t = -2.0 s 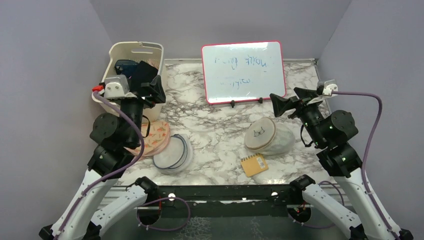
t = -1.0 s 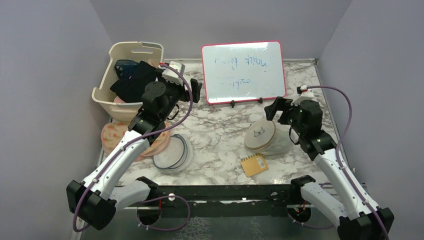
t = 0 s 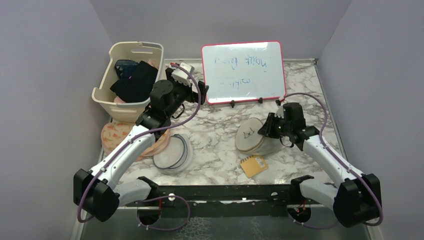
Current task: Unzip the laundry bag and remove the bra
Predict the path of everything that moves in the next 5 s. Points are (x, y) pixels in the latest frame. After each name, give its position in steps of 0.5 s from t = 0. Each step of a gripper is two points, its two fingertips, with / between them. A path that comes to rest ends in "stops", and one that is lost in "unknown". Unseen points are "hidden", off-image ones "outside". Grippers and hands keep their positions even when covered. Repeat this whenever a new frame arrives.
round white mesh laundry bag: (259, 137) (230, 142) (229, 136) (228, 138) (225, 140) (224, 139) (225, 140) (223, 139) (223, 135) (228, 130) (229, 129)
robot's left gripper: (187, 76)/(208, 86) (188, 77)/(209, 87) (197, 83)/(216, 93) (205, 89)/(222, 101) (211, 93)/(228, 105) (216, 97)/(232, 111) (210, 93)/(228, 106) (201, 86)/(221, 98) (200, 87)/(220, 98) (205, 88)/(224, 101) (218, 116)/(224, 137)
robot's right gripper: (258, 132)/(261, 132) (236, 128)/(237, 127) (239, 117)/(242, 116) (243, 117)/(252, 113) (240, 154)/(249, 152) (242, 134)/(247, 133) (238, 124)/(247, 121) (233, 147)/(245, 143) (234, 144)/(239, 143) (239, 115)/(250, 114) (250, 119)/(265, 114)

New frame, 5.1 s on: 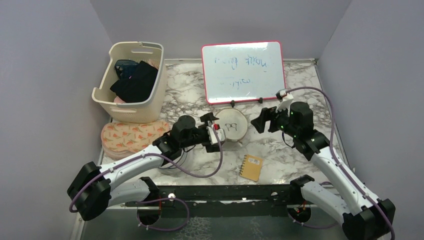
robot's left gripper: (220, 119)/(225, 140) (231, 135)/(231, 149) (233, 134)/(234, 136) (235, 132)/(235, 134) (236, 130)/(236, 132) (236, 130)/(236, 132) (236, 130)/(236, 132) (236, 131)/(236, 132) (235, 129)/(236, 131) stops
robot's right gripper: (252, 121)/(266, 116) (246, 130)/(258, 124) (247, 133)/(259, 127) (246, 134)/(251, 128) (244, 134)/(247, 130) (243, 132)/(244, 130) (242, 132)/(243, 131) (242, 133)/(242, 132) (245, 129)/(245, 129) (249, 121)/(249, 120) (246, 121)/(247, 121)

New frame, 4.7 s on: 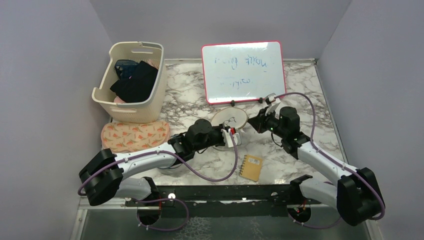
robot's left gripper: (234, 129)/(234, 130) (232, 120)/(237, 138) (238, 116)/(244, 132) (238, 124)/(239, 128) (236, 123)/(237, 125) (234, 122)/(235, 123) (231, 117)/(233, 123) (231, 116)/(236, 127) (233, 121)/(234, 123) (233, 121)/(233, 122) (232, 118)/(233, 119)
robot's right gripper: (248, 119)/(249, 119) (244, 125)/(244, 124) (241, 128)/(241, 127) (241, 128)/(242, 128) (244, 122)/(244, 122) (250, 117)/(251, 116) (251, 118)/(251, 117) (239, 127)/(239, 126) (236, 127)/(236, 126) (239, 122)/(240, 121) (248, 115)/(249, 115)

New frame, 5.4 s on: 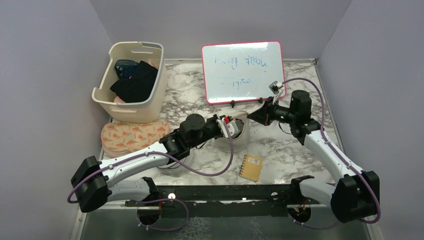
robot's left gripper: (232, 117)/(232, 118) (230, 115)/(233, 124) (230, 117)/(234, 126) (232, 120)/(232, 122) (229, 117)/(230, 118) (227, 116)/(228, 117) (226, 112)/(227, 115) (226, 111)/(231, 122) (227, 116)/(228, 117) (222, 110)/(222, 112) (219, 114)/(220, 115)
robot's right gripper: (248, 116)/(249, 115) (246, 122)/(246, 122) (237, 129)/(237, 129) (235, 126)/(235, 126) (237, 120)/(237, 119) (244, 118)/(245, 117) (244, 120)/(244, 119) (240, 125)/(240, 124) (238, 125)/(239, 125) (244, 117)/(244, 117) (241, 119)/(241, 118)

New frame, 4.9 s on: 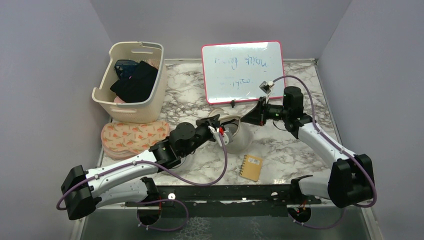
round white mesh laundry bag: (233, 131) (229, 125) (225, 124) (221, 128) stops
grey bra with black straps: (231, 129) hidden (224, 122) (223, 128) (225, 129) (229, 131) (232, 132) (231, 132) stops
robot's left gripper: (219, 113)/(220, 115) (221, 100)/(222, 101) (222, 102)/(223, 103) (222, 106)/(223, 107) (213, 103)/(214, 104) (193, 112)/(195, 113) (188, 106)/(199, 109) (231, 131)/(236, 136) (229, 129)/(236, 135) (229, 130)/(233, 134) (227, 131)/(228, 131)
robot's right gripper: (241, 119)/(242, 118) (244, 115)/(251, 112) (236, 126)/(245, 123) (231, 128)/(241, 126) (238, 124)/(239, 124) (241, 125)/(242, 125) (241, 124)/(241, 124) (239, 125)/(240, 125) (239, 126)/(240, 126) (242, 129)/(242, 129) (237, 129)/(238, 128)

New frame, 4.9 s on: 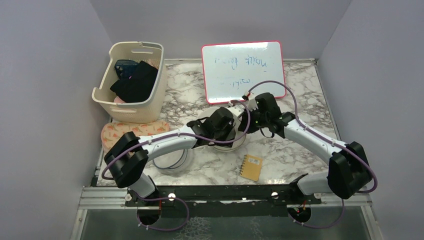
grey bra with black straps: (229, 133) (227, 127) (221, 103) (215, 61) hidden (131, 77) (127, 86) (129, 92) stops
red garment: hidden hidden (224, 135) (224, 135) (224, 135) (222, 137) (222, 138) (225, 141) (229, 143) hidden (232, 141)
robot's left gripper: (228, 132)/(229, 133) (224, 123)/(225, 124) (216, 92)/(217, 93) (190, 38)/(192, 38) (130, 21)/(132, 20) (130, 62)/(131, 62) (113, 83)/(129, 76) (191, 81)/(205, 87) (240, 135)/(240, 137) (233, 141)/(233, 143) (237, 140)/(238, 142)
robot's right gripper: (238, 129)/(239, 129) (237, 128)/(237, 127) (237, 128)/(238, 128) (237, 129)/(238, 129) (236, 130)/(237, 129) (235, 131)/(235, 131) (234, 131)/(235, 131) (238, 141)/(239, 140) (241, 144)/(241, 144) (241, 141)/(242, 141) (243, 131)/(243, 131)

